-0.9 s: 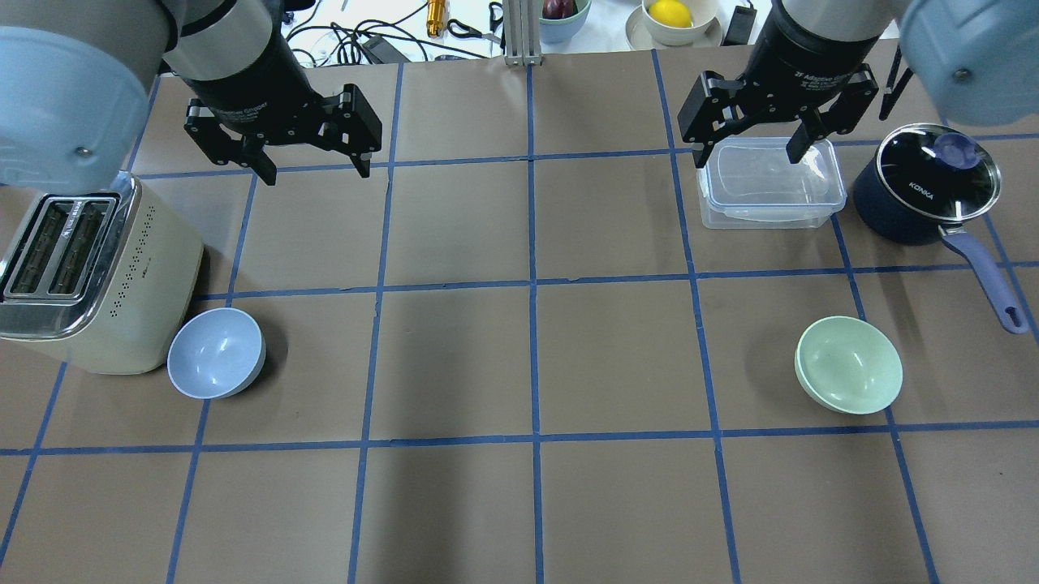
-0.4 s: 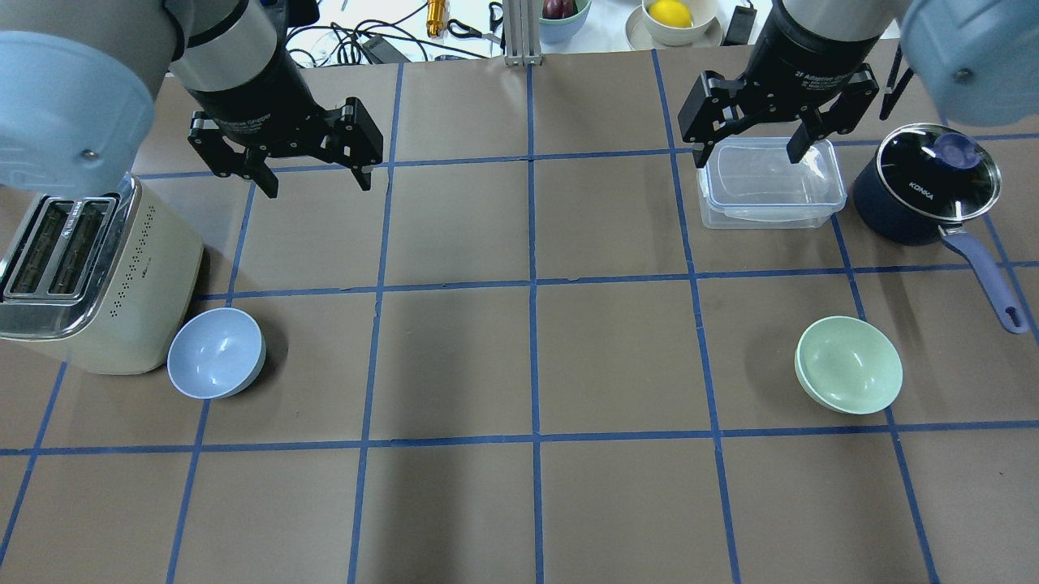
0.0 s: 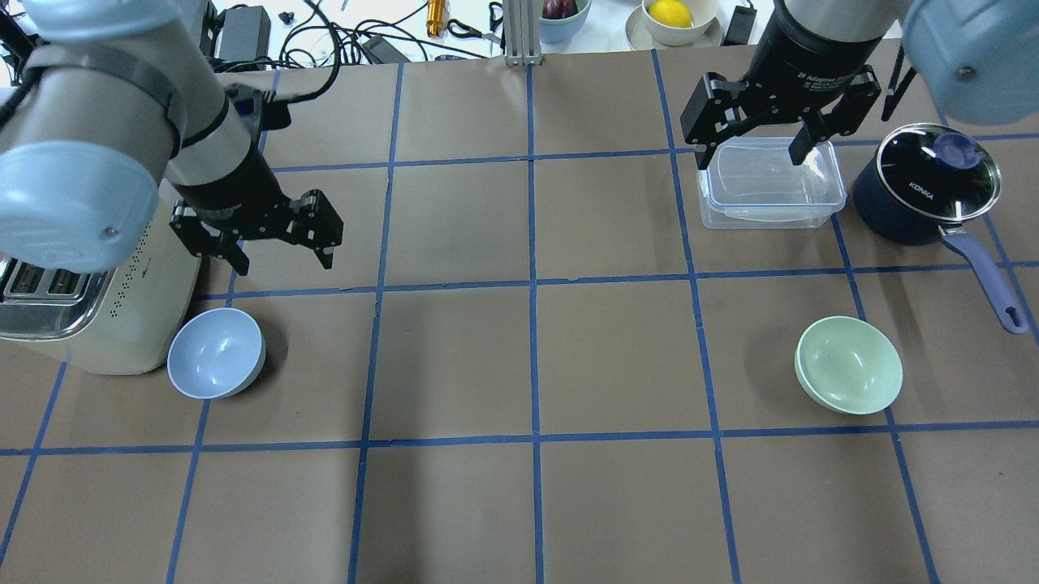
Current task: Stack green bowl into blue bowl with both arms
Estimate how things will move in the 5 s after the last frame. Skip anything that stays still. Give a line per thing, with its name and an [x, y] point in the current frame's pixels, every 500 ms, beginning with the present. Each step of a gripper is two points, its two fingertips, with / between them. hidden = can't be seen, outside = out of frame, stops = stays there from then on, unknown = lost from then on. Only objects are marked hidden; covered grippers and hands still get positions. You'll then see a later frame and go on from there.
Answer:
blue bowl: [216, 354] [216, 354] [216, 354] [216, 352] [244, 328] [384, 296] [502, 301] [515, 297] [523, 294] stops
green bowl: [847, 365] [847, 365] [847, 365] [847, 365] [847, 365] [847, 365] [847, 365] [847, 365] [847, 365] [847, 365] [817, 349]
robot's left gripper: [251, 269]/[327, 262] [225, 328]/[292, 319] [235, 350]/[292, 344] [256, 362]/[267, 362] [275, 326]/[278, 326] [440, 283]/[443, 282] [547, 289]/[551, 289] [553, 273]/[581, 268] [420, 200]/[486, 195] [250, 163]/[332, 158] [197, 143]/[284, 138]
robot's right gripper: [703, 162]/[789, 158] [708, 163]/[794, 160] [709, 166]/[795, 163] [709, 166]/[795, 163] [714, 165]/[800, 162] [810, 187]/[894, 180] [876, 250]/[948, 245] [874, 305]/[940, 304] [863, 340]/[920, 342] [874, 366]/[900, 366] [891, 356]/[894, 356]

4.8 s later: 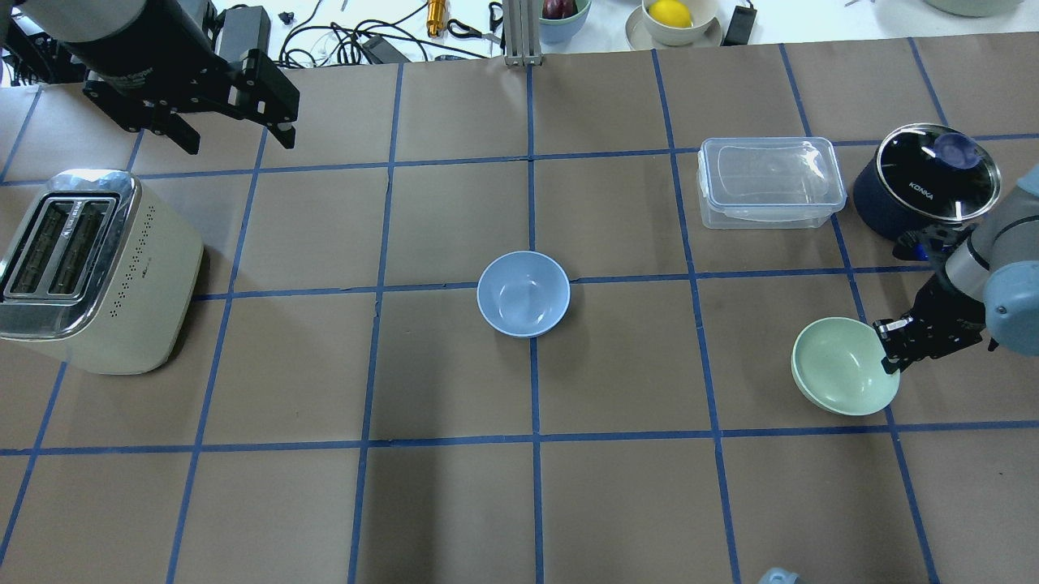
green bowl: [844, 367] [760, 313] [675, 259] [592, 252] [524, 270] [523, 282] stops
robot's left gripper: [203, 149]/[290, 143] [187, 145]/[276, 144] [196, 148]/[283, 147] [198, 153]/[285, 151] [204, 164]/[290, 162] [206, 169]/[292, 167] [207, 169]/[293, 167] [207, 169]/[293, 167] [206, 168]/[292, 166] [203, 155]/[290, 153] [205, 158]/[291, 156]
robot's right gripper: [889, 366]/[891, 366] [884, 303]/[887, 304] [768, 254]/[771, 254] [607, 259]/[610, 260] [571, 278]/[574, 279] [570, 290]/[573, 290] [558, 278]/[591, 284] [573, 220]/[645, 231] [627, 219]/[715, 216] [702, 194]/[790, 190] [734, 159]/[825, 163]

